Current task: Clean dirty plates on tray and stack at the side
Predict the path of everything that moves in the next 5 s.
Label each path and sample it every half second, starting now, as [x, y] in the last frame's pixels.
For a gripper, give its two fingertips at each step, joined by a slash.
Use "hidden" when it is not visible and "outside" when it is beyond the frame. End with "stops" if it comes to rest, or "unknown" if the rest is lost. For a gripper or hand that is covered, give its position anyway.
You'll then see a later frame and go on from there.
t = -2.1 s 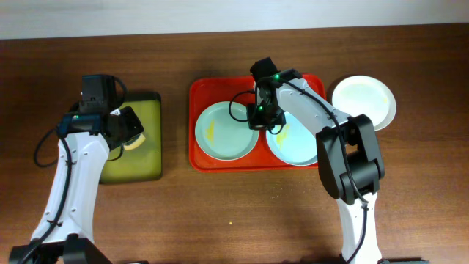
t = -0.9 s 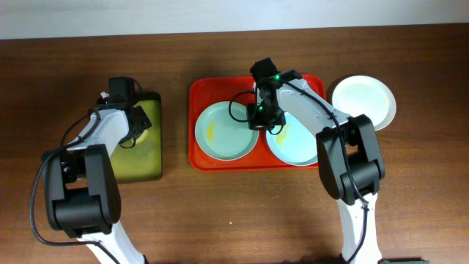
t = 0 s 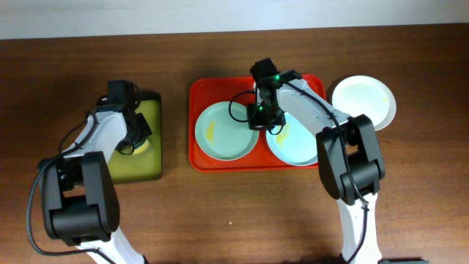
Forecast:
yellow and green sponge: [138, 142] [158, 114] [223, 136] [208, 128] [211, 129] [217, 136] [213, 135] [191, 131] [143, 142] stops
pale green plate: [227, 131] [224, 131] [223, 132] [222, 131] [222, 131] [222, 131] [221, 131] [224, 131] [239, 129] [244, 103] [258, 98]
robot's left gripper: [133, 138]/[133, 138] [156, 109]/[156, 109] [224, 132]/[224, 132] [195, 122]/[195, 122] [218, 129]/[218, 129] [201, 123]/[201, 123] [203, 137]/[203, 137] [185, 125]/[185, 125] [135, 137]/[135, 137] stops
robot's right gripper: [257, 130]/[257, 130] [253, 129]/[253, 129] [252, 130]/[252, 130] [251, 130]/[251, 130] [251, 130]/[251, 130] [250, 129]/[251, 129] [250, 130]/[251, 130] [251, 131]/[251, 131] [261, 108]/[262, 108] [250, 90]/[250, 90] [267, 98]/[267, 98]

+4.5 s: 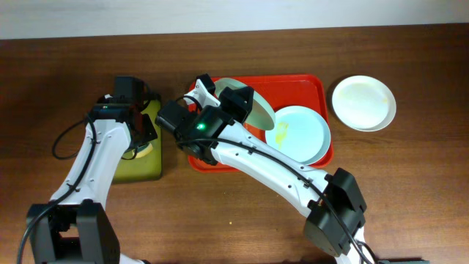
pale green plate: [244, 103] [258, 98] [256, 104] [312, 96] [368, 89] [365, 100] stops
light blue plate: [298, 136] [298, 136] [298, 136] [298, 136] [298, 136] [298, 136] [298, 136] [298, 136] [285, 131] [270, 130] [259, 132]
robot's right gripper: [250, 90]/[250, 90] [267, 98]/[267, 98] [270, 89]/[270, 88] [328, 77]/[329, 77] [395, 106]/[395, 106] [390, 98]/[406, 110] [318, 144]/[331, 149] [319, 148]/[331, 154] [314, 150]/[323, 155] [289, 140]/[299, 142] [288, 133]/[302, 136]

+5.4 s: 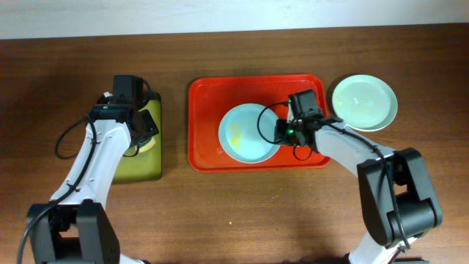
yellow and green sponge: [145, 139] [139, 137] [156, 135] [204, 129] [230, 136] [225, 138] [221, 140] [219, 142] [230, 145] [222, 131] [215, 120]
light blue plate: [251, 133] [248, 134] [249, 133] [254, 130] [242, 137] [238, 137] stops
robot's left gripper: [138, 134]/[138, 134] [129, 136]/[129, 136] [130, 118]/[130, 118] [205, 124]/[205, 124] [238, 130]/[238, 130] [223, 128]/[223, 128] [238, 140]/[238, 140] [210, 140]/[210, 140] [238, 146]/[238, 146] [208, 126]/[208, 126] [226, 122]/[226, 122]
robot's right gripper: [280, 135]/[280, 135] [278, 135]/[278, 135] [278, 135]/[278, 135] [286, 132]/[286, 132] [268, 135]/[268, 135] stops

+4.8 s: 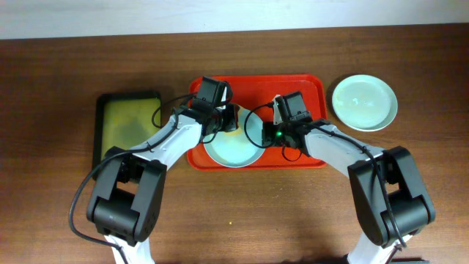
yellow and green sponge: [232, 120] [197, 120] [164, 122] [147, 131] [131, 139] stops
light blue plate: [234, 137] [234, 137] [234, 137] [234, 137] [234, 137] [243, 126] [257, 96] [312, 89] [367, 87] [366, 100] [365, 101]
robot's left gripper: [234, 117]/[234, 117] [210, 121]/[210, 121] [149, 118]/[149, 118] [130, 129]/[130, 129] [124, 134]/[138, 125] [102, 124]/[134, 102] stops
robot's right gripper: [267, 135]/[267, 135] [266, 136]/[266, 136] [267, 136]/[267, 136] [267, 135]/[267, 135] [267, 135]/[267, 135] [274, 134]/[274, 134] [272, 81]/[272, 81] [283, 76]/[283, 76] [408, 94]/[408, 94] [384, 99]/[407, 118] [353, 109]/[388, 123]

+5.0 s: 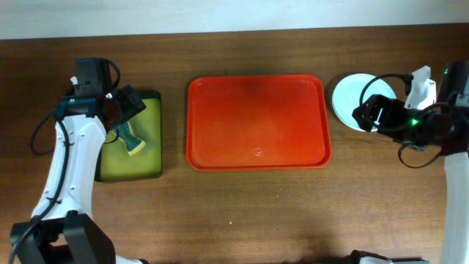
robot's left gripper: [102, 124]/[134, 102] [102, 124]/[134, 102] [102, 124]/[134, 102] [102, 124]/[134, 102] [102, 124]/[134, 102] [102, 124]/[134, 102] [102, 124]/[134, 102] [102, 124]/[134, 102] [93, 127]/[130, 108] [113, 160]/[156, 160] [109, 159]/[153, 159]
robot's right gripper: [352, 109]/[387, 123] [351, 108]/[385, 121] [334, 169]/[378, 161] [329, 178]/[369, 173] [332, 166]/[369, 165] [335, 153]/[373, 153] [333, 156]/[370, 157] stops

